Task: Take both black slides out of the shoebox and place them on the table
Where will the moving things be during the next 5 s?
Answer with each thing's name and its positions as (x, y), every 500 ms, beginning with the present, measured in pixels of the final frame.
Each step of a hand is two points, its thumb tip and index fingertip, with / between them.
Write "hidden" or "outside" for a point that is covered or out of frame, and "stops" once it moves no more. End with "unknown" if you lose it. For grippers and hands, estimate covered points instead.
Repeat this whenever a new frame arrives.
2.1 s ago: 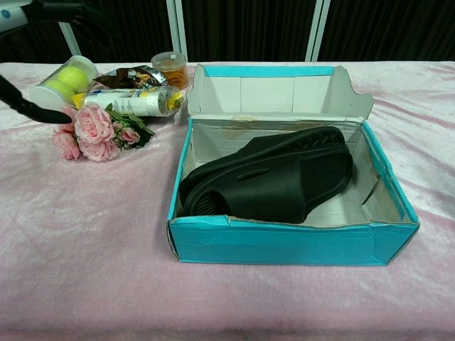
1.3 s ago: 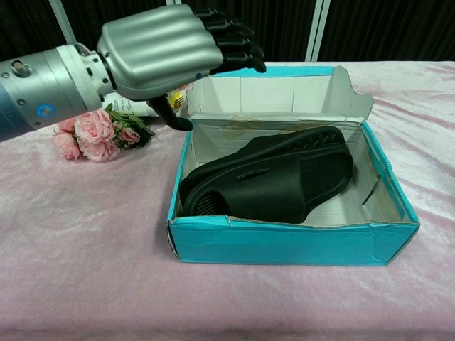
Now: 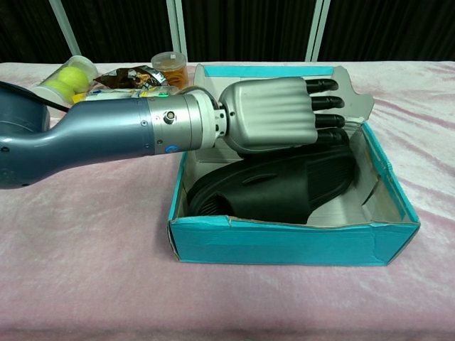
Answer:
black slide sandal: (267, 168) (269, 163) (265, 141) (262, 97) (204, 50) (83, 125) (64, 183) (62, 193) (52, 196) (46, 199) (48, 199)
black slide sandal: (272, 190) (274, 188) (284, 180) (287, 178) (278, 176) stops
turquoise cardboard shoebox: (287, 171) (294, 169) (294, 162) stops
left robot hand: (276, 158)/(346, 141) (283, 153)/(330, 141) (275, 123)/(320, 103) (255, 69)/(316, 42) (174, 17)/(231, 7) (70, 101)/(114, 50) (53, 171)/(93, 125) outside outside outside outside
right robot hand: outside outside outside outside outside outside outside outside outside (404, 140)/(351, 48) (359, 167)/(296, 100)

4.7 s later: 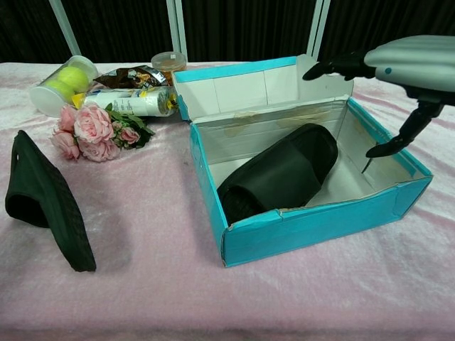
black slide sandal: (277, 177) (277, 177) (276, 177) (276, 177) (276, 177) (267, 187) (275, 178) (288, 159) (335, 102) (426, 80) (454, 135)
turquoise cardboard shoebox: (294, 161) (294, 161) (294, 161) (294, 161) (294, 161) (291, 171) (292, 174) stops
right robot hand: (368, 155)/(304, 77) (354, 174)/(290, 114) (344, 189)/(280, 139) (340, 192)/(273, 140) (326, 197)/(259, 145) (311, 179)/(255, 148) (313, 153)/(274, 133) (321, 118)/(292, 107) (350, 61)/(301, 48) outside outside

